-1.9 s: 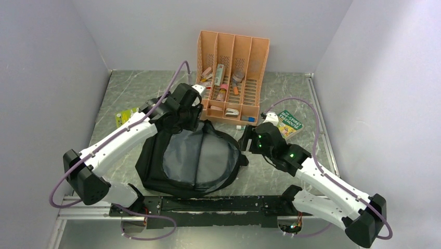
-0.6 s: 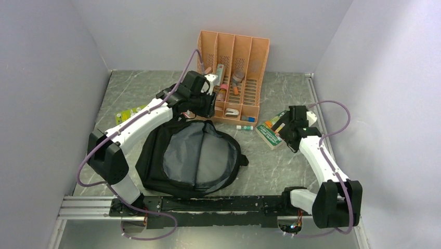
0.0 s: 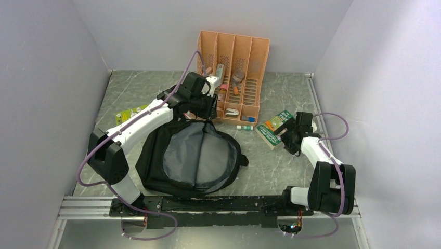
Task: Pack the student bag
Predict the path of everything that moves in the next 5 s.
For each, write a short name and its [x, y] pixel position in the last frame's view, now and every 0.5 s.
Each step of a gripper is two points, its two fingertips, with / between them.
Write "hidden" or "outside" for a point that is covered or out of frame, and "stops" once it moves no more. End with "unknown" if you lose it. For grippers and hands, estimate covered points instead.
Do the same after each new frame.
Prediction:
green illustrated book: [278, 129] [278, 129] [278, 129] [280, 136] [281, 138] [283, 139] stops
robot's left gripper: [211, 115]/[217, 117] [212, 115]/[217, 118] [230, 114]/[235, 116] [262, 116]/[267, 118] [264, 129]/[272, 132] [258, 130]/[271, 134] [258, 134]/[270, 138] [259, 134]/[271, 138] [262, 136]/[273, 140] [266, 140]/[276, 142] [269, 141]/[277, 141]
robot's right gripper: [275, 134]/[285, 147] [275, 135]/[282, 145] [280, 141]/[280, 141] [282, 148]/[283, 149] [283, 151]/[284, 152] [284, 152]/[285, 153] [285, 148]/[286, 151] [286, 149]/[290, 157] stops

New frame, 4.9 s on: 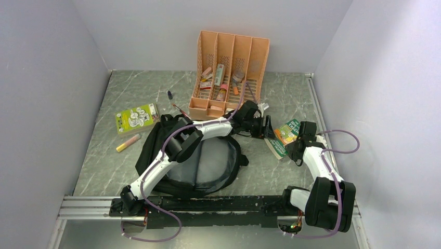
green illustrated book: [285, 138] [287, 138] [285, 128] [242, 101] [216, 89] [222, 112] [228, 123] [229, 123] [227, 117] [242, 92] [252, 87]
robot's left gripper: [268, 141]/[277, 141] [271, 141]/[273, 141] [270, 128]/[272, 129] [235, 96]/[238, 99] [194, 98]/[197, 101] [197, 112]/[198, 116] [202, 118]/[203, 123] [202, 119]/[203, 124] [202, 114]/[203, 120] [180, 83]/[200, 97] [196, 118]/[213, 127]
robot's right gripper: [288, 152]/[289, 155] [286, 151]/[291, 160] [289, 130]/[298, 142] [279, 106]/[290, 113] [241, 90]/[251, 84] [236, 106]/[242, 89] [238, 125]/[239, 113] [239, 132]/[239, 119] [238, 124]/[238, 119] [245, 97]/[249, 95] [257, 94]/[261, 94]

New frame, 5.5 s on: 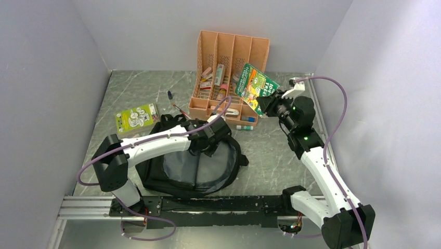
green illustrated book: [256, 89] [257, 91] [258, 94] [250, 100] [236, 106] [224, 116] [208, 127] [195, 132] hidden hidden hidden
black backpack with grey lining: [189, 158] [190, 158] [191, 156] [193, 153] [196, 148] stops
robot's left gripper: [191, 140]/[207, 149] [186, 150]/[201, 160] [188, 151]/[195, 157] [192, 147]/[192, 147] [188, 133]/[189, 133] [190, 132]/[190, 132] [191, 131]/[191, 131] [191, 128]/[191, 128] [192, 126]/[192, 127] [190, 129]/[191, 129] [189, 129]/[189, 129]
robot's right gripper: [258, 97]/[262, 97] [258, 99]/[262, 100] [258, 100]/[262, 101] [261, 101]/[265, 103] [240, 107]/[242, 109] [228, 121]/[231, 122] [209, 132]/[211, 134] [191, 135]/[194, 136] [181, 143]/[184, 144] [182, 144]/[190, 147] [187, 142]/[200, 144]

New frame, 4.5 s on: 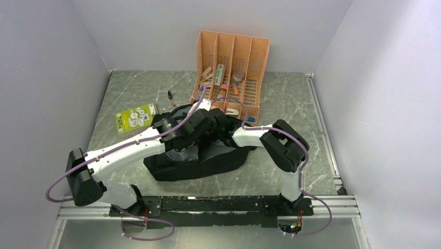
robot's left gripper: [190, 129]/[190, 129] [189, 129]/[189, 129] [188, 130]/[188, 130] [187, 130]/[196, 133] [176, 117]/[190, 118] [156, 102]/[169, 99] [124, 110]/[134, 102] [116, 118]/[126, 109] [124, 129]/[134, 121] [135, 130]/[145, 122] [136, 133]/[146, 125]
robot's right gripper: [182, 144]/[191, 147] [187, 141]/[201, 144] [200, 127]/[215, 129] [226, 117]/[242, 121] [237, 112]/[254, 117] [234, 116]/[252, 120] [233, 114]/[252, 115] [224, 123]/[241, 121] [221, 129]/[237, 125] [211, 131]/[226, 130] [195, 136]/[207, 136]

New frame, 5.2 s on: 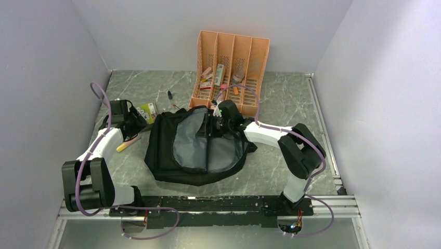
black backpack with grey lining: [197, 146] [201, 147] [214, 150] [222, 152] stops
robot's left gripper: [137, 132]/[147, 125] [137, 132]/[147, 124] [134, 128]/[145, 121] [126, 127]/[138, 117] [117, 129]/[130, 117] [116, 132]/[128, 120] [118, 133]/[129, 122] [120, 134]/[132, 124] [117, 134]/[130, 125] [115, 136]/[130, 125] [120, 135]/[134, 123]
robot's right gripper: [196, 135]/[203, 135] [214, 134]/[214, 134] [232, 135]/[232, 135] [230, 111]/[241, 111] [181, 107]/[192, 105] [158, 120]/[169, 118] [154, 117]/[164, 116] [155, 117]/[164, 117] [155, 121]/[164, 119] [154, 123]/[164, 121] [155, 125]/[164, 123]

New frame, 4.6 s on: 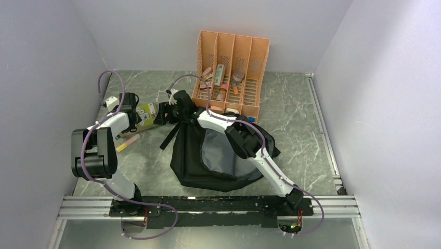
lime-yellow book: [140, 118] [140, 118] [149, 114] [151, 113] [150, 113] [150, 113] [150, 113] [150, 113] [151, 113] stops
orange desk organizer: [230, 78] [230, 78] [230, 78] [231, 77] [231, 77] [235, 75] [238, 74] [240, 74] [259, 74] [296, 75] [300, 75]
robot's left gripper: [116, 136]/[131, 125] [121, 134]/[135, 122] [133, 125]/[144, 117] [133, 124]/[147, 114] [129, 118]/[144, 109] [124, 118]/[140, 108] [125, 114]/[141, 106] [130, 112]/[146, 104] [132, 111]/[147, 104] [135, 111]/[151, 104] [136, 111]/[151, 105]
robot's right gripper: [154, 123]/[164, 121] [156, 126]/[166, 123] [160, 123]/[171, 121] [165, 113]/[175, 113] [165, 112]/[175, 113] [174, 111]/[186, 112] [178, 111]/[189, 112] [177, 96]/[189, 95] [201, 94]/[213, 94] [241, 84]/[253, 86] [184, 90]/[195, 92]

